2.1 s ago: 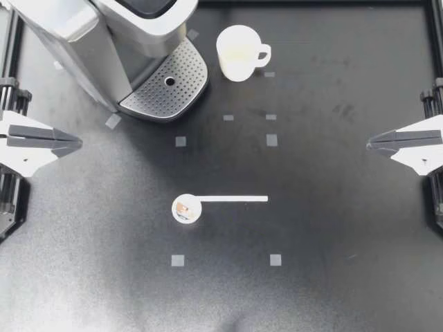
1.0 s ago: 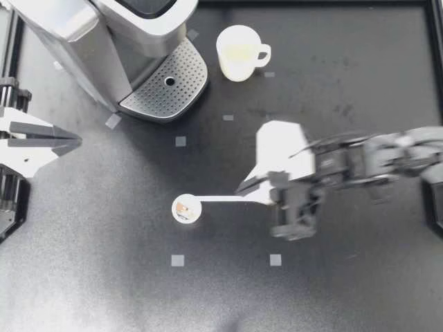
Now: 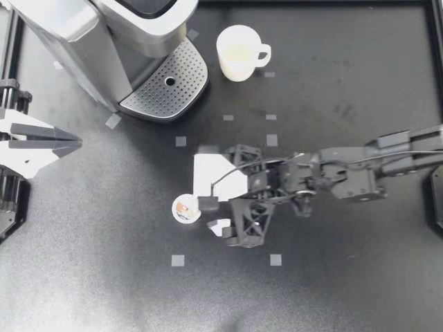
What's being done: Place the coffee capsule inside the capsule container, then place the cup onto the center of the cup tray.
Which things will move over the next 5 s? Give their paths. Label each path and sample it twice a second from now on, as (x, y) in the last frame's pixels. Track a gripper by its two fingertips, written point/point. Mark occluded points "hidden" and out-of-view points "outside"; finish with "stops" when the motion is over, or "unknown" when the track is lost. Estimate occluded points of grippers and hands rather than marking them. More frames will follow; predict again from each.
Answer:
white coffee capsule: (186, 209) (186, 209) (186, 209) (186, 209) (187, 209) (217, 198) (246, 193) (260, 192) stops
robot's left gripper: (80, 143)/(79, 150) (79, 142)/(79, 150) (80, 144)/(79, 151) (80, 143)/(79, 151) (88, 146)/(87, 154) (154, 116)/(155, 124) (162, 78)/(164, 85) (184, 61)/(186, 67) (179, 60)/(181, 65) (164, 39)/(166, 44) (158, 24)/(161, 29)
robot's right gripper: (211, 232)/(212, 181) (196, 233)/(197, 182) (187, 235)/(189, 184) (184, 233)/(185, 187) (184, 224)/(185, 192) (217, 214)/(218, 179) (254, 206)/(253, 170) (265, 208)/(264, 173) stops

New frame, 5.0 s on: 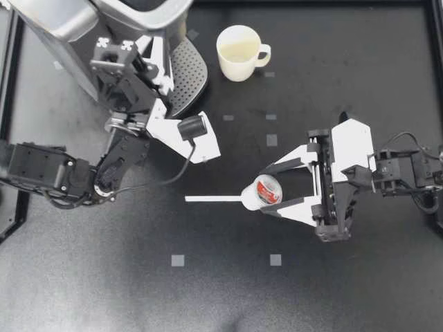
white coffee capsule: (262, 193) (262, 193) (260, 193) (256, 192) (240, 178) (221, 33) (195, 12) (183, 10) (175, 12) (170, 14) (170, 14)
silver coffee machine lid: (143, 6) (138, 2) (134, 1) (122, 0) stops
robot's left gripper: (158, 24)/(161, 29) outside outside outside outside outside outside outside outside outside outside
robot's right gripper: (266, 208)/(266, 173) (266, 208)/(266, 173) (264, 207)/(264, 173) (260, 206)/(261, 172) (248, 198)/(248, 161) (227, 58)/(239, 16) (193, 25)/outside (182, 24)/outside (172, 28)/outside (165, 37)/outside (184, 34)/outside

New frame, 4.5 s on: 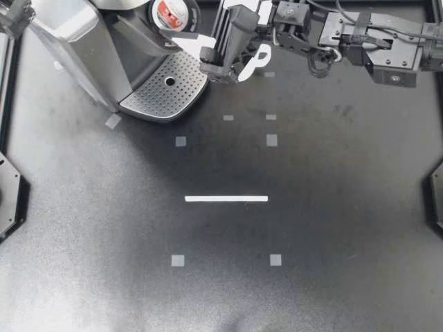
silver coffee machine lid: (120, 0) (120, 0) (120, 0) (123, 0) (135, 1) (141, 4) (142, 6) (144, 8) stops
robot's left gripper: outside outside outside outside outside outside outside/(146, 1) outside outside outside outside/(69, 4)
robot's right gripper: (165, 37)/outside (184, 34)/outside (246, 70)/(260, 15) (277, 72)/(289, 25) (284, 74)/(295, 26) (298, 82)/(308, 34) (299, 85)/(309, 38) (297, 88)/(307, 42) (285, 60)/(297, 20) (290, 47)/(295, 11) (283, 46)/(285, 17)

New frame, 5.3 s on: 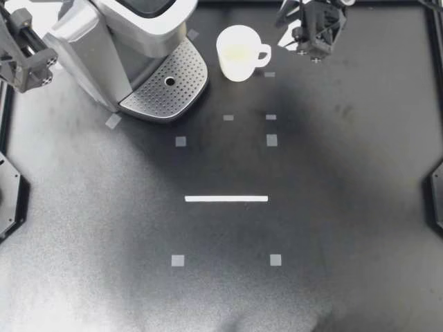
cream cup with handle: (241, 53) (241, 53) (241, 53) (241, 53) (241, 53) (237, 59) (233, 55) (208, 59) (192, 66) (182, 68) (177, 66)
robot's left gripper: outside/(69, 4) outside/(69, 4) outside/(70, 6) outside/(65, 6) (56, 0)/(61, 6) outside/(59, 5) (49, 1)/(54, 6) (53, 1)/(57, 7) stops
robot's right gripper: (278, 50)/(281, 22) (275, 52)/(277, 25) (268, 61)/(269, 35) (265, 64)/(267, 38) (265, 57)/(266, 47) (261, 62)/(261, 57) (261, 55)/(262, 49) (232, 63)/(232, 57) (212, 69)/(212, 63) (207, 68)/(207, 62) (201, 67)/(201, 62)

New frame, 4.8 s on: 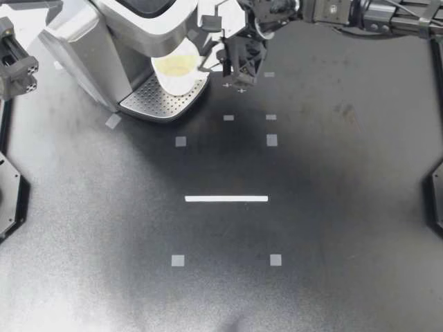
robot's left gripper: (53, 3)/(58, 8) (53, 4)/(58, 10) (53, 4)/(58, 10) (57, 3)/(62, 9) outside/(92, 3) outside outside outside outside outside outside
robot's right gripper: (203, 66)/(203, 61) (198, 70)/(198, 64) (198, 81)/(198, 55) (209, 85)/(211, 55) (253, 93)/(256, 63) (268, 117)/(269, 98) (268, 120)/(270, 102) (268, 123)/(270, 105) (269, 125)/(270, 107) stops

